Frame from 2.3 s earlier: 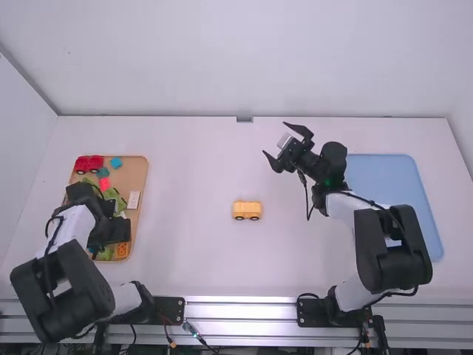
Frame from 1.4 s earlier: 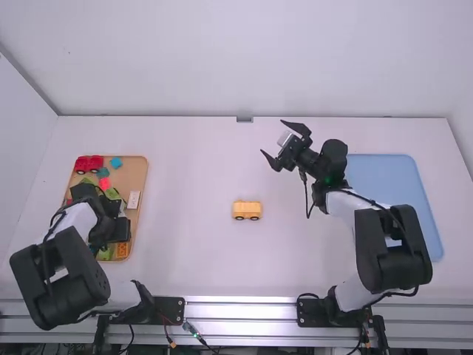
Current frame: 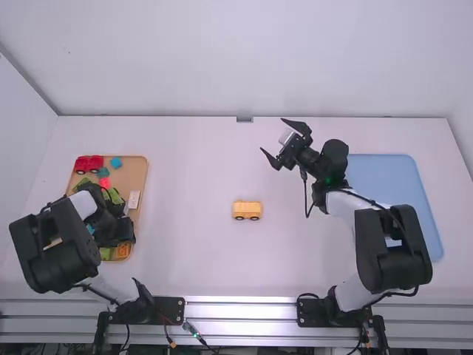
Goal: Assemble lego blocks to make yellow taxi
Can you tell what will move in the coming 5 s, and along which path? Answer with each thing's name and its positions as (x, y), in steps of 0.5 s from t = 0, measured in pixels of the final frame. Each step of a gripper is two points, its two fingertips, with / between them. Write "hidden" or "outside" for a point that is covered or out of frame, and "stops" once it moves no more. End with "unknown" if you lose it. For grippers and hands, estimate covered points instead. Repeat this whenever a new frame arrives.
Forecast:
yellow lego roof brick: (123, 248) (123, 248) (123, 248) (123, 248) (123, 248) (122, 248) (120, 245) (115, 226) (133, 197) (183, 167) (219, 158)
robot's left gripper: (120, 245)/(134, 242) (114, 240)/(135, 238) (115, 238)/(134, 236) (116, 241)/(131, 239) (118, 245)/(130, 244) (118, 245)/(130, 244) (119, 245)/(128, 245) (113, 220)/(121, 219) (133, 190)/(140, 190) (180, 158)/(187, 162) (219, 149)/(222, 156)
robot's right gripper: (261, 147)/(281, 120) (261, 145)/(282, 118) (261, 145)/(282, 118) (261, 145)/(282, 118) (261, 145)/(282, 118) (261, 145)/(281, 118) (261, 145)/(281, 118) (261, 145)/(281, 118) (259, 147)/(279, 123) (256, 153)/(273, 131) (248, 174)/(255, 146)

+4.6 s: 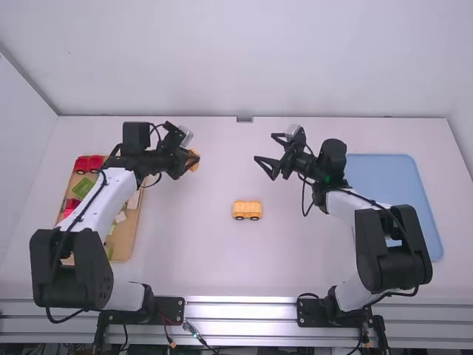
yellow lego roof brick: (193, 160) (225, 158) (239, 162) (240, 165) (241, 167) (240, 166) (240, 166) (254, 178) (269, 190) (282, 204) (283, 212)
robot's left gripper: (192, 154)/(197, 159) (226, 151)/(229, 158) (240, 156)/(241, 165) (240, 157)/(241, 165) (241, 162)/(242, 170) (241, 161)/(242, 170) (240, 151)/(243, 180) (232, 151)/(241, 177) (220, 148)/(234, 173) (216, 146)/(231, 171) (215, 148)/(231, 172)
robot's right gripper: (255, 157)/(271, 135) (244, 178)/(249, 150) (246, 179)/(245, 155) (241, 184)/(239, 160) (240, 179)/(238, 162) (236, 177)/(235, 167) (236, 176)/(235, 167) (252, 165)/(254, 159) (267, 187)/(272, 180) (286, 211)/(286, 202) (286, 218)/(286, 210)

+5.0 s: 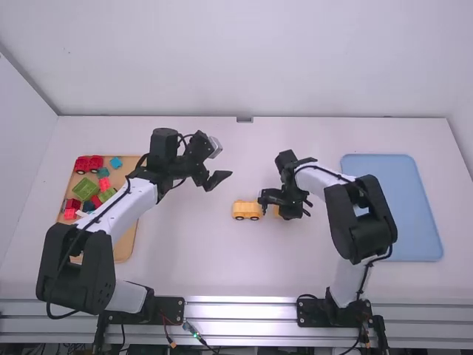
yellow lego roof brick: (283, 212) (282, 214) (282, 214) (282, 214) (282, 214) (282, 214) (282, 215) (281, 216) (278, 212) (270, 203) (265, 202)
robot's left gripper: (215, 148)/(231, 172) (215, 148)/(231, 172) (223, 164)/(230, 194) (236, 179)/(236, 209) (238, 179)/(238, 208) (238, 180)/(238, 208) (238, 179)/(238, 208) (239, 181)/(238, 210) (242, 188)/(242, 217) (243, 195)/(243, 222) (246, 197)/(245, 223)
robot's right gripper: (286, 218)/(286, 210) (285, 226)/(285, 201) (279, 205)/(280, 176) (273, 220)/(276, 192) (279, 224)/(282, 205) (278, 221)/(280, 209) (281, 222)/(283, 210) (280, 222)/(281, 213) (278, 216)/(279, 208) (269, 206)/(269, 197) (266, 207)/(266, 198)

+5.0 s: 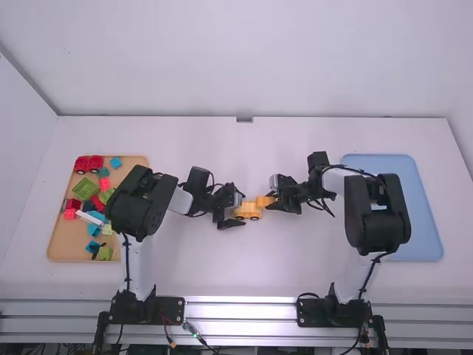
yellow lego roof brick: (265, 202) (262, 202) (251, 199) stops
robot's left gripper: (246, 197)/(245, 223) (246, 201)/(246, 217) (246, 201)/(246, 217) (247, 197)/(247, 213) stops
robot's right gripper: (266, 207)/(266, 198) (262, 206)/(262, 198) (248, 203)/(248, 194) (251, 206)/(251, 198) (250, 207)/(250, 199) (249, 208)/(249, 200) (248, 208)/(248, 200) (248, 208)/(248, 200) (248, 207)/(248, 199) (248, 209)/(249, 199) (248, 210)/(250, 195)

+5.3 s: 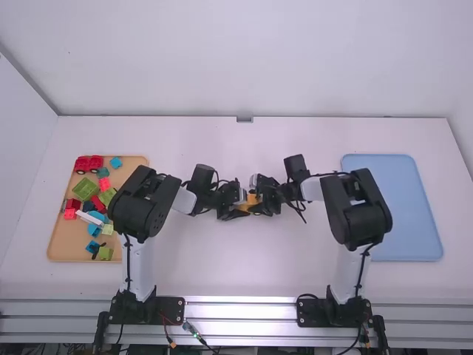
yellow lego car base with wheels: (251, 207) (250, 207) (250, 206) (250, 206) (255, 200) (318, 171) (362, 184) (375, 207) hidden hidden hidden
yellow lego roof brick: (253, 200) (252, 201) (252, 201) (251, 200) (255, 195) (319, 167) (364, 182) (380, 206) hidden hidden hidden
robot's left gripper: (248, 197)/(249, 213) (247, 193)/(249, 219) (240, 190)/(244, 216) (229, 176)/(235, 204) (223, 172)/(230, 201) (223, 167)/(231, 196) (222, 162)/(230, 191) (222, 161)/(230, 190) (201, 145)/(224, 166) (163, 153)/(196, 167) (139, 159)/(171, 165)
robot's right gripper: (249, 209)/(250, 193) (257, 208)/(257, 188) (253, 212)/(256, 186) (243, 215)/(245, 191) (244, 208)/(246, 193) (305, 174)/(315, 162) (368, 184)/(385, 182) (359, 195)/(387, 196) (341, 168)/(373, 162) (301, 165)/(331, 149) (318, 157)/(348, 148)

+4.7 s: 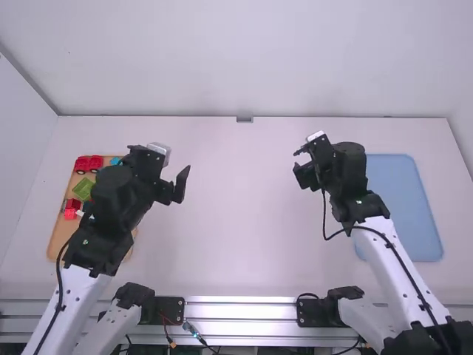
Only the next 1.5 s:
robot's left gripper: (154, 153)/(188, 167) (125, 162)/(153, 164) (137, 188)/(150, 189) (151, 203)/(154, 204)
robot's right gripper: (297, 163)/(327, 147) (331, 161)/(358, 157) (333, 191)/(346, 191) (332, 212)/(335, 212)

